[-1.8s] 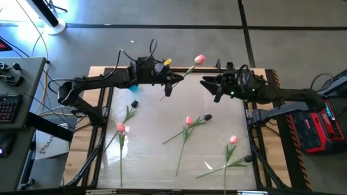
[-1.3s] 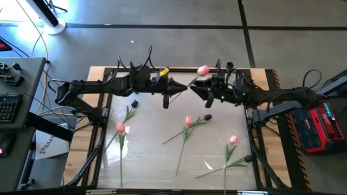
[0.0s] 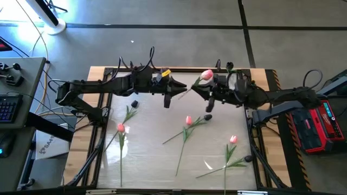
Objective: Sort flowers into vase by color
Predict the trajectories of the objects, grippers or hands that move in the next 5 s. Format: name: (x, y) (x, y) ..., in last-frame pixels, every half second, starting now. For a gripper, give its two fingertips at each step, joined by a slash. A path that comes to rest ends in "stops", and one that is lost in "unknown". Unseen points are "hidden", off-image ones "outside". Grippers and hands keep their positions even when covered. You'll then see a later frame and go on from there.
pink tulip: (196, 84) (213, 84) (230, 77) (247, 70) (250, 67) (249, 66) (247, 66) (245, 67) stops
robot's left gripper: (187, 86)/(187, 89) (183, 86)/(183, 89) (180, 80)/(181, 83) (178, 79)/(179, 82) (176, 74)/(178, 77) (176, 73)/(178, 76) (175, 76)/(177, 79) (172, 80)/(174, 83) (169, 86)/(171, 89) (169, 85)/(170, 89) (167, 99)/(167, 102)
robot's right gripper: (192, 87)/(192, 87) (214, 83)/(214, 83) (224, 96)/(224, 96) (244, 73)/(244, 73) (260, 60)/(260, 60) (248, 65)/(248, 65) (242, 63)/(242, 63) (236, 63)/(240, 63) (242, 54)/(248, 53) (231, 75)/(233, 73) (223, 100)/(227, 100)

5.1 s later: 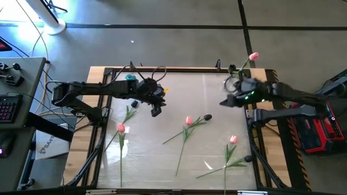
black tulip: (189, 129) (189, 129) (189, 129) (189, 129) (189, 128) (195, 123) (203, 116) (213, 107) (230, 90) (247, 73) (254, 66)
robot's left gripper: (165, 102)/(166, 105) (162, 109)/(163, 112) (163, 108)/(163, 111) (162, 108)/(163, 112) (162, 108)/(163, 111) (162, 106)/(163, 109) (162, 106)/(163, 109) (162, 106)/(163, 109) (162, 103)/(163, 106) (168, 97)/(169, 100) (168, 96)/(170, 99)
robot's right gripper: (220, 104)/(223, 105) (204, 124)/(208, 125) (202, 122)/(206, 124) (199, 118)/(201, 120) (200, 118)/(202, 119) (201, 116)/(201, 116) (205, 107)/(205, 107) (215, 91)/(215, 91) (233, 77)/(233, 77) (252, 63)/(252, 63) (266, 55)/(266, 55)

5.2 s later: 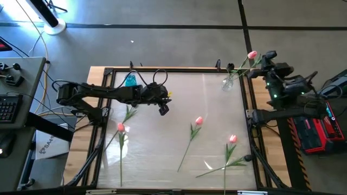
black tulip: (255, 66) (249, 65) (245, 65) (245, 66) (243, 69) (239, 73) (237, 74) (232, 73) stops
robot's left gripper: (170, 97)/(172, 100) (171, 98)/(172, 101) (171, 98)/(172, 101) (168, 99)/(169, 101) (168, 100)/(170, 102) (168, 102)/(170, 104) (168, 100)/(170, 103) (168, 101)/(170, 104) (169, 103)/(171, 106) (170, 105)/(172, 107) (175, 110)/(177, 112)
robot's right gripper: (263, 55)/(263, 55) (257, 52)/(257, 52) (250, 53)/(250, 53) (248, 54)/(254, 54) (243, 58)/(250, 58) (239, 64)/(245, 64) (237, 67)/(242, 67) (234, 78)/(239, 78) (232, 82)/(235, 83) (218, 101)/(222, 101) (214, 123)/(218, 121)

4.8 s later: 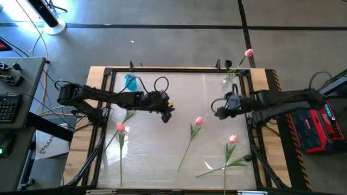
pink tulip: (190, 142) (190, 142) (190, 142) (190, 142) (190, 141) (192, 141) (205, 130) (218, 106) (237, 80) (239, 64) (235, 62)
robot's left gripper: (173, 107)/(175, 109) (175, 119)/(176, 121) (172, 134)/(173, 136) (169, 139)/(170, 142) (166, 140)/(167, 143) (166, 140)/(167, 143) (167, 136)/(168, 139) (169, 132)/(171, 134) (173, 124)/(175, 126) (183, 100)/(184, 103) (182, 91)/(183, 93)
robot's right gripper: (215, 115)/(219, 114) (210, 134)/(214, 132) (197, 132)/(202, 132) (190, 126)/(195, 127) (193, 126)/(195, 127) (194, 126)/(194, 126) (204, 115)/(204, 115) (217, 96)/(217, 96) (239, 71)/(239, 71) (242, 53)/(242, 53) (238, 48)/(238, 48)

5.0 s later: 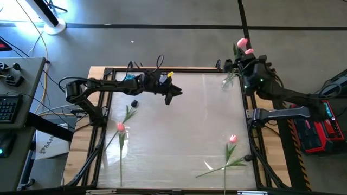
pink tulip: (240, 66) (240, 66) (240, 66) (237, 72) (233, 81) (229, 90) (228, 99) (229, 109) (229, 115) stops
black tulip: (230, 73) (230, 73) (230, 73) (230, 77) (230, 84) (230, 91) (230, 100) (230, 108) (230, 114) stops
pink tulip: (235, 62) (236, 61) (235, 66) (234, 73) (231, 82) (228, 91) (227, 101) (228, 112) (228, 118) stops
black tulip: (228, 73) (228, 73) (228, 73) (229, 78) (230, 86) (231, 94) (227, 104) (219, 114) (214, 120) stops
clear glass vase: (228, 83) (228, 83) (228, 83) (228, 85) (229, 86) (229, 88) (226, 89) (221, 90) (216, 90) stops
robot's left gripper: (182, 91)/(183, 93) (182, 89)/(183, 91) (180, 84)/(182, 87) (179, 82)/(181, 84) (179, 86)/(180, 88) (179, 92)/(181, 94) (179, 90)/(181, 91) (179, 88)/(181, 90) (186, 90)/(187, 92) (187, 91)/(188, 93) (186, 88)/(187, 91)
robot's right gripper: (238, 48)/(238, 48) (239, 48)/(239, 48) (238, 54)/(240, 54) (237, 61)/(243, 61) (228, 78)/(234, 77) (238, 75)/(242, 75) (235, 72)/(241, 72) (228, 75)/(233, 73) (220, 90)/(226, 88) (218, 103)/(224, 101) (218, 107)/(225, 106)

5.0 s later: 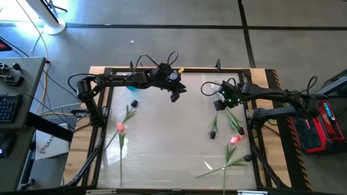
pink tulip: (229, 115) (229, 115) (222, 116) (215, 116) (213, 117) (213, 117) (213, 118) (213, 118) (214, 117) (215, 117) (217, 117)
black tulip: (230, 114) (230, 114) (220, 116) (209, 118) (206, 119) (205, 119) (204, 119) (204, 119) (206, 119) (209, 119) (213, 119)
pink tulip: (228, 118) (228, 118) (221, 119) (214, 120) (212, 120) (212, 121) (211, 121) (211, 121) (212, 120) (214, 121) (216, 121)
black tulip: (214, 120) (214, 120) (208, 119) (203, 119) (201, 119) (201, 119) (201, 120) (201, 120) (203, 119) (207, 119) (211, 120)
clear glass vase: (216, 91) (216, 91) (211, 92) (202, 92) (197, 93) (196, 93) (195, 94) hidden hidden hidden (203, 96)
robot's left gripper: (186, 88)/(187, 91) (186, 88)/(186, 90) (184, 89)/(185, 92) (184, 89)/(185, 92) (184, 89)/(185, 92) (187, 94)/(187, 98) (192, 91)/(191, 98) (198, 95)/(194, 101) (202, 97)/(197, 101) (197, 96)/(193, 101) (204, 96)/(201, 100)
robot's right gripper: (218, 107)/(225, 106) (220, 105)/(227, 103) (212, 112)/(218, 111) (205, 110)/(211, 109) (211, 100)/(216, 96) (214, 98)/(219, 94) (220, 94)/(225, 92) (223, 96)/(228, 94) (223, 98)/(228, 96) (223, 99)/(228, 98) (224, 96)/(230, 94)

